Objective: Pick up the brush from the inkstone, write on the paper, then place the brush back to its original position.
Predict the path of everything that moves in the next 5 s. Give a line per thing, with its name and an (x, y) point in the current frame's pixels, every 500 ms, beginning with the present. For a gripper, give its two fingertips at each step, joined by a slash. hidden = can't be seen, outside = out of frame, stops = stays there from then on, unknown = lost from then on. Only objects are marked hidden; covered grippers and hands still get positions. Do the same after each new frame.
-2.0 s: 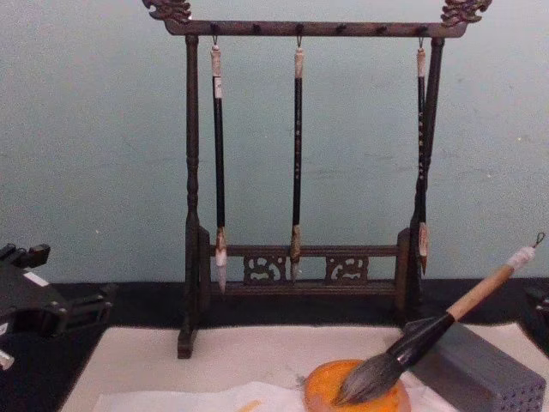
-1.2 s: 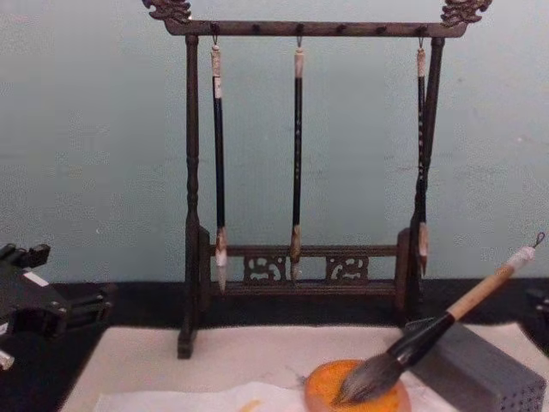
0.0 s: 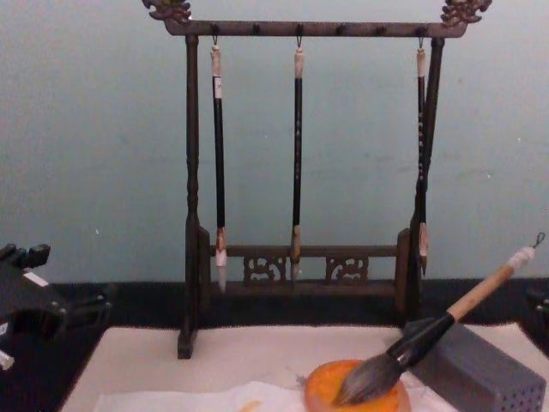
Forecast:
large calligraphy brush with wooden handle: (433, 329) (433, 329) (433, 329) (433, 329) (433, 329) (433, 329) (433, 329) (433, 329) (434, 333) (434, 334) (443, 321)
robot's right gripper: (531, 291)/outside (527, 288)/outside (517, 273)/outside (502, 255)/(545, 298) (483, 251)/(521, 300) (476, 258)/(514, 307) (477, 258)/(516, 307) (482, 265)/(509, 299) (492, 277)/(501, 288) (493, 278)/(501, 288) (496, 252)/(504, 261)

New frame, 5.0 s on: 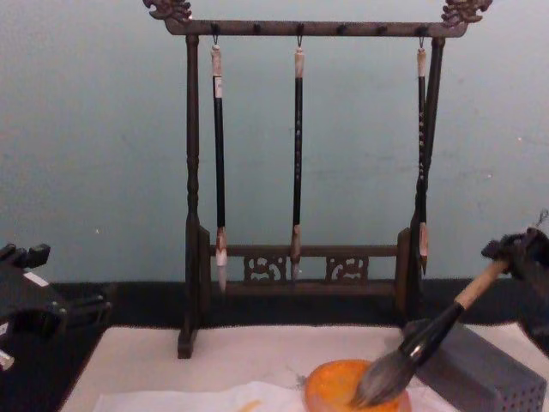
large calligraphy brush with wooden handle: (443, 321) (435, 282) (423, 249) (404, 229) (364, 234) (324, 246) (301, 260) (275, 272) (248, 297) (245, 307) (257, 304)
robot's right gripper: (496, 252)/(504, 261) (480, 193)/(488, 202) (447, 135)/(457, 140) (411, 120)/(422, 122) (362, 115)/(374, 114) (313, 122)/(325, 121) (289, 136)/(301, 134) (260, 145)/(272, 143) (230, 169)/(243, 166) (225, 184)/(238, 180) (247, 184)/(259, 180)

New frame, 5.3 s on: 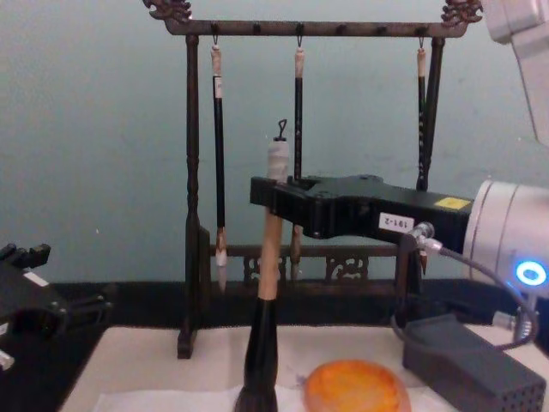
large calligraphy brush with wooden handle: (267, 300) (283, 298) (299, 292) (310, 288) (314, 278) (330, 260) (347, 241) (355, 238) (353, 245) (360, 253) (375, 262)
robot's right gripper: (259, 182)/(271, 178) (277, 183)/(289, 179) (297, 180)/(309, 176) (308, 177)/(319, 172) (309, 168)/(320, 164) (313, 136)/(325, 132) (334, 118)/(346, 116) (350, 114)/(362, 113) (347, 134)/(358, 133) (358, 145)/(370, 144) (389, 155)/(401, 154)

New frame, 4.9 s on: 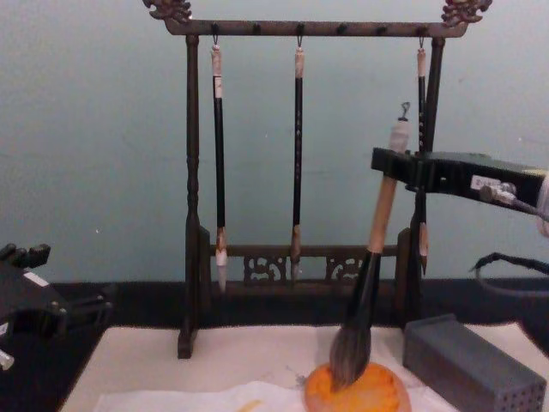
large calligraphy brush with wooden handle: (371, 259) (389, 271) (406, 284) (417, 295) (422, 300) (421, 303) (417, 305) (414, 307) (414, 308) (414, 309) (423, 318)
round orange ink dish: (357, 392) (356, 393) (355, 394) (354, 394) (352, 394) (348, 394) (342, 393) (337, 392) stops
robot's right gripper: (381, 153)/(393, 152) (410, 172)/(422, 172) (435, 193)/(447, 193) (457, 213)/(469, 215) (468, 225)/(480, 227) (469, 227)/(481, 230) (459, 235)/(483, 239) (446, 228)/(497, 237) (444, 224)/(502, 235) (444, 224)/(502, 234) (476, 231)/(535, 243)

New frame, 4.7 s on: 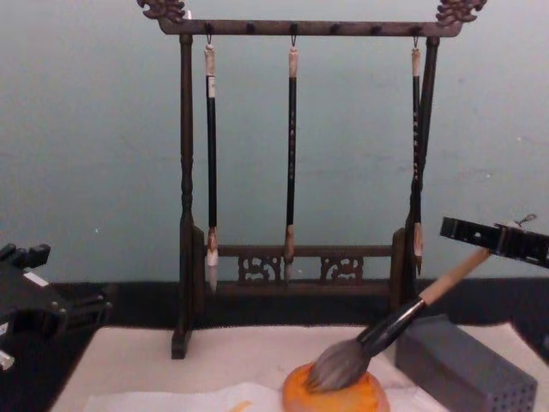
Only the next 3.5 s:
large calligraphy brush with wooden handle: (414, 309) (428, 324) stops
robot's right gripper: (450, 224)/(508, 235) (492, 234)/outside (518, 239)/outside outside (538, 270)/outside (510, 310)/outside stops

